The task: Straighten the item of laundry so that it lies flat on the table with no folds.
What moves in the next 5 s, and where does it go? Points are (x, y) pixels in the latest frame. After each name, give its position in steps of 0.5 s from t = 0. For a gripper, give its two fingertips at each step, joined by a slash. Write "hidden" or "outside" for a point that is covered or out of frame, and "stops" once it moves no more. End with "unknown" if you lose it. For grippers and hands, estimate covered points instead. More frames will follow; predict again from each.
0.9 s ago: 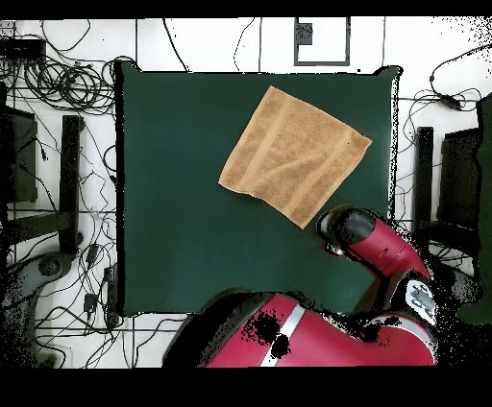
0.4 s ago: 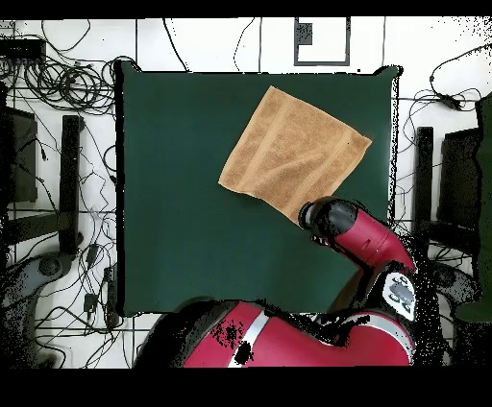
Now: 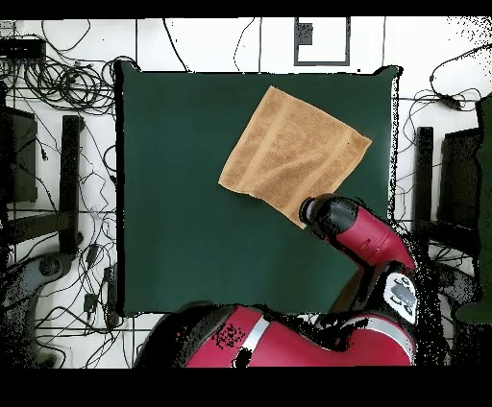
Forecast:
gripper: (332, 217)/(332, 217) (341, 209)/(341, 209) (326, 201)/(326, 201) stops

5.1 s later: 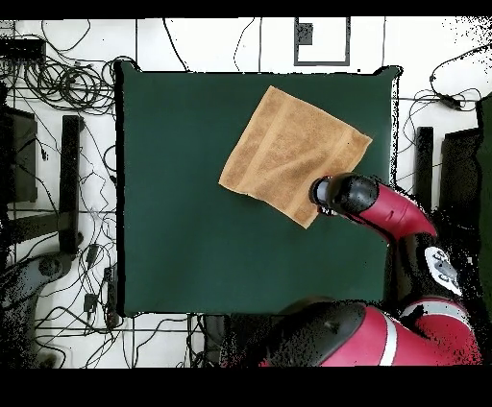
gripper: (325, 198)/(325, 198) (328, 198)/(328, 198) (337, 196)/(337, 196) (346, 194)/(346, 194) (349, 193)/(349, 193) (348, 193)/(348, 193) (346, 193)/(346, 193) (346, 193)/(346, 193) (346, 193)/(346, 193) (341, 201)/(341, 201) (348, 199)/(348, 199)

